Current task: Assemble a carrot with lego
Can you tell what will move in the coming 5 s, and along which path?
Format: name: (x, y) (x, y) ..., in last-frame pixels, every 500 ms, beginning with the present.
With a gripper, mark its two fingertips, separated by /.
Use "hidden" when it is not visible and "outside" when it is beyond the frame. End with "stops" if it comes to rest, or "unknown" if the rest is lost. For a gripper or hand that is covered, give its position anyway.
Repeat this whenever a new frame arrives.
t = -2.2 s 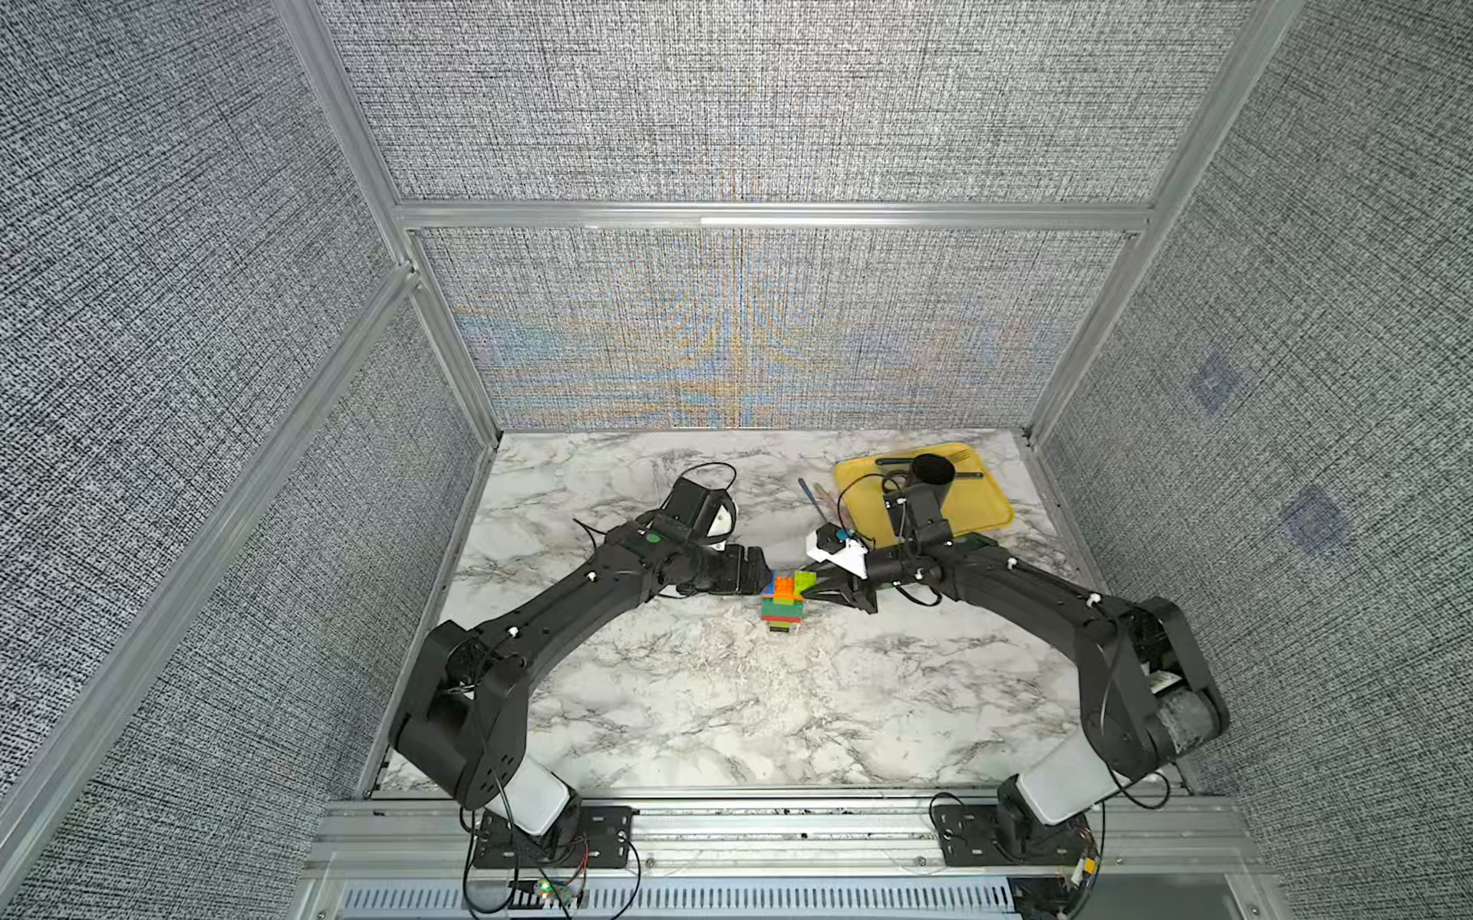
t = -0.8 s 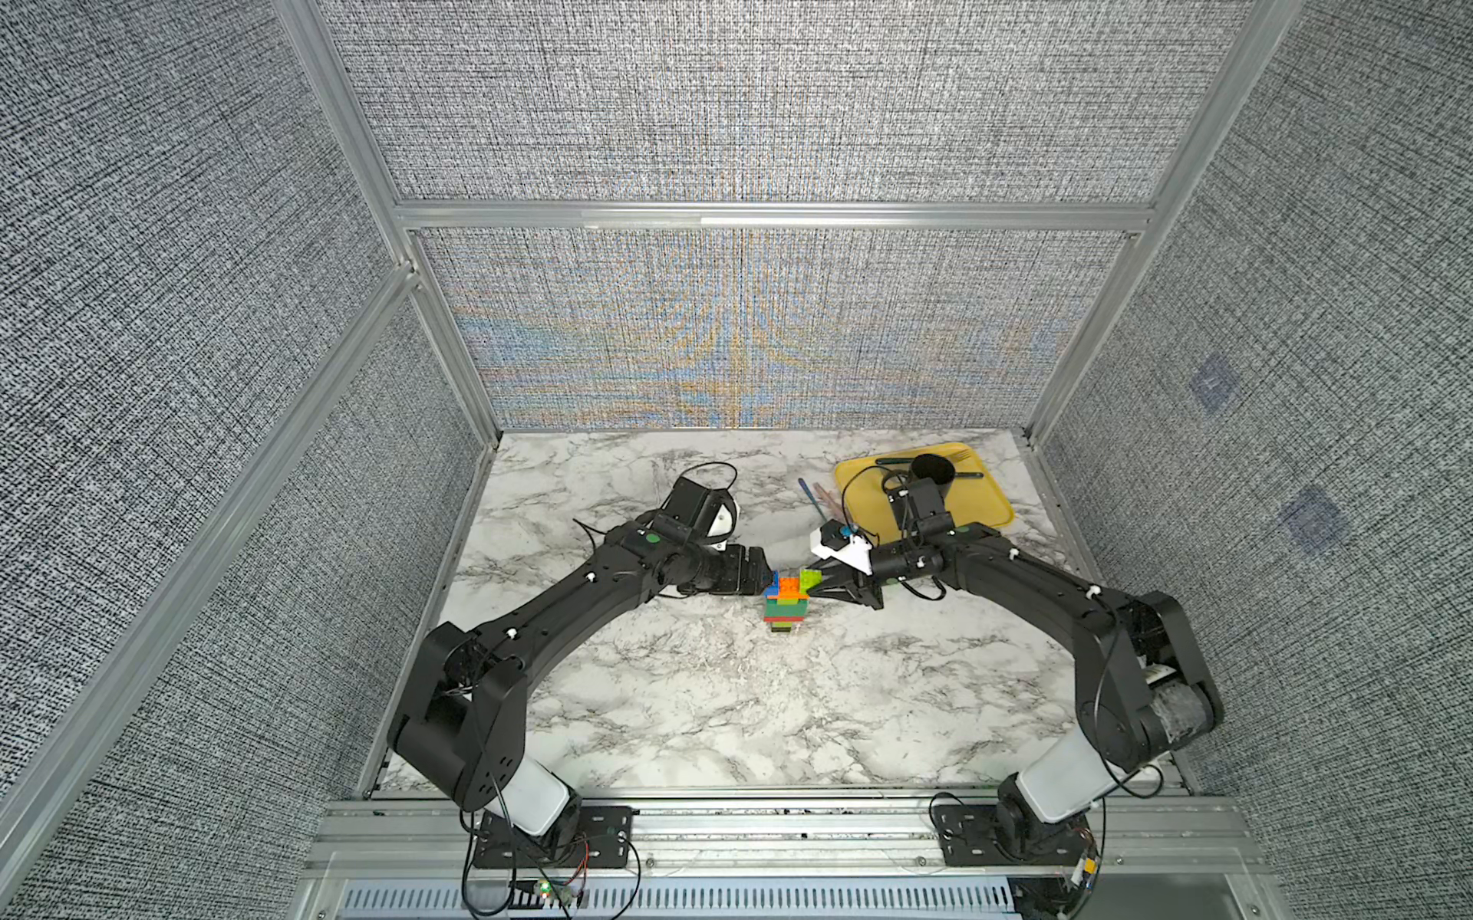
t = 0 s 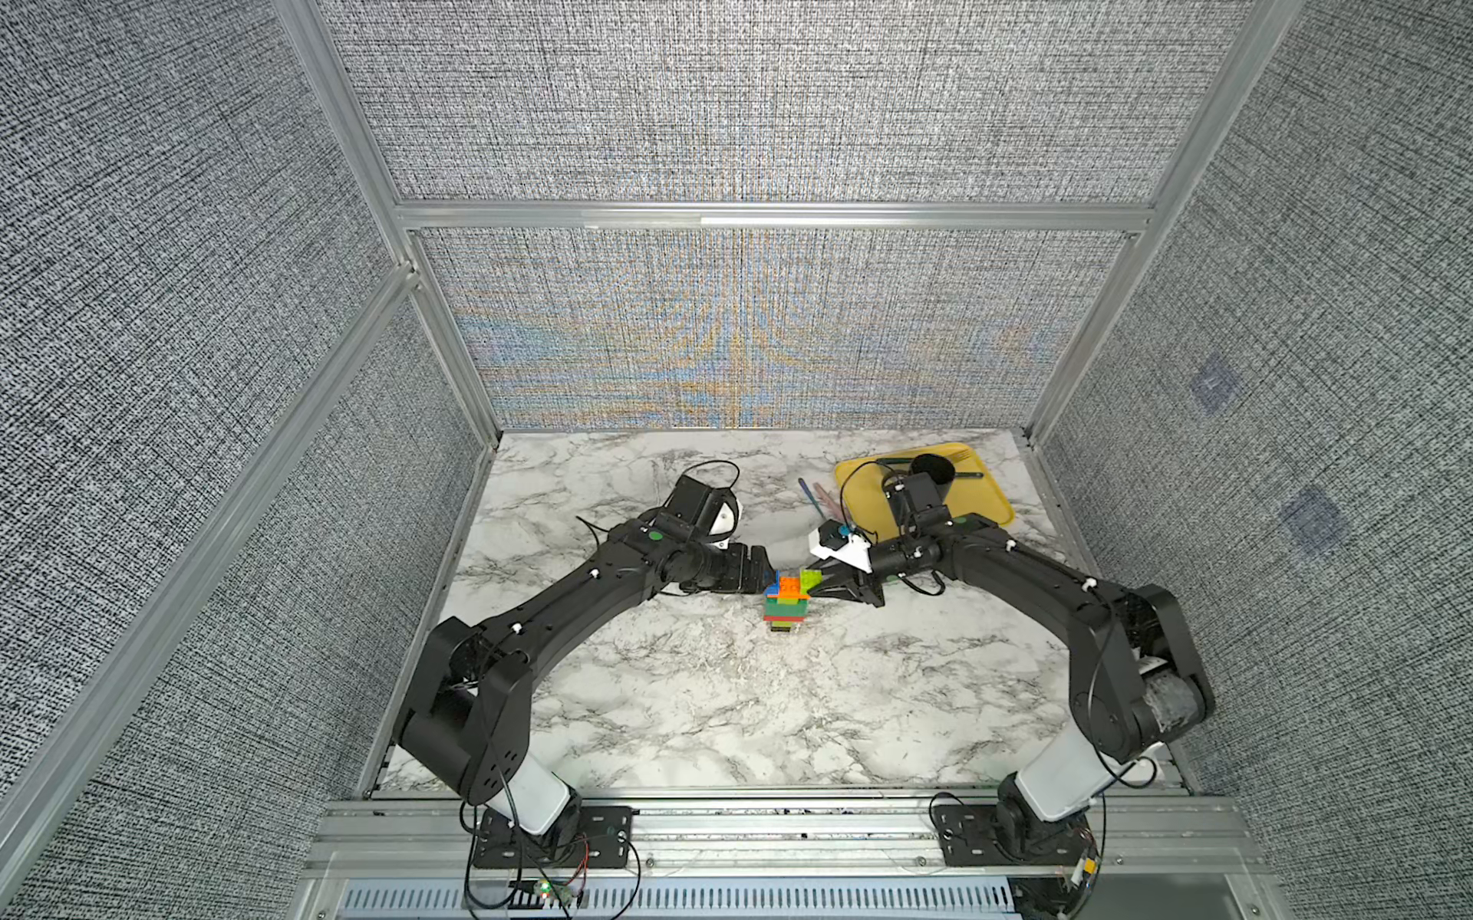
multicoloured lego stack: (785, 603) (785, 603) (785, 603) (783, 603) (782, 603) (782, 604) (778, 612) (766, 617) stops
robot's left gripper: (723, 577)/(771, 577) (723, 576)/(771, 577) (723, 577)/(771, 578) (723, 576)/(771, 577) (723, 565)/(773, 566) (719, 562)/(769, 564) (709, 560)/(761, 562) (686, 560)/(740, 561) (688, 572)/(740, 573) stops
robot's right gripper: (811, 592)/(810, 577) (812, 593)/(810, 578) (808, 594)/(807, 579) (808, 599)/(807, 566) (796, 621)/(795, 579) (789, 612)/(790, 587) (789, 604)/(792, 588) (776, 603)/(780, 600) (765, 598)/(770, 601) (762, 597)/(769, 603) (767, 596)/(782, 608)

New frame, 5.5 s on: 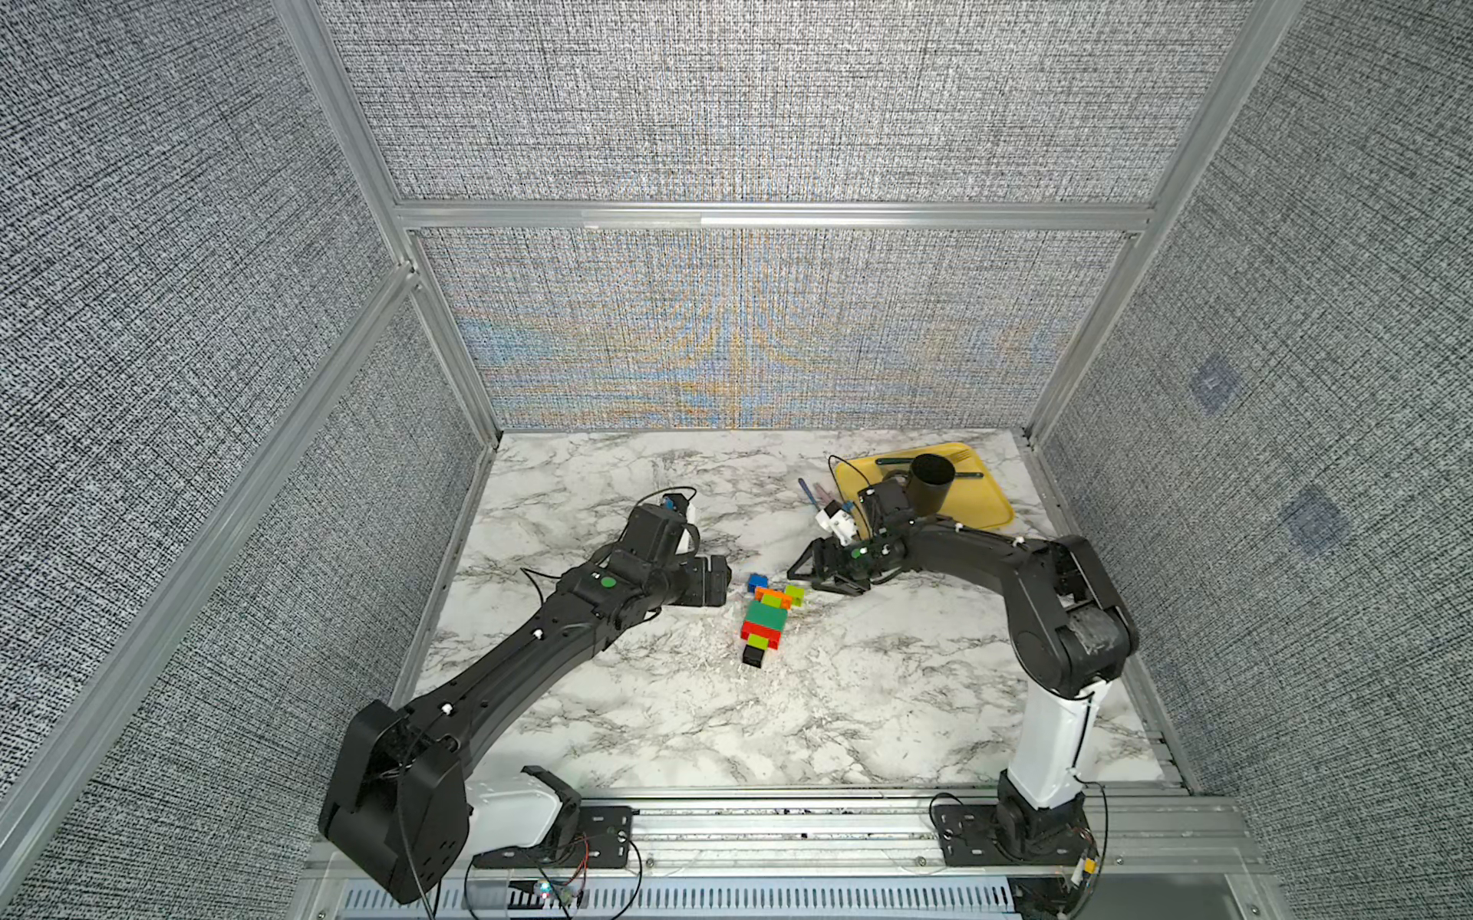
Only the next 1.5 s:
robot's left gripper: (675, 571)/(728, 574) (584, 545)/(650, 542) (541, 554)/(602, 551) (544, 554)/(603, 552)
robot's right gripper: (789, 574)/(813, 585) (875, 516)/(917, 517) (963, 569)/(1019, 580) (947, 564)/(1001, 568)

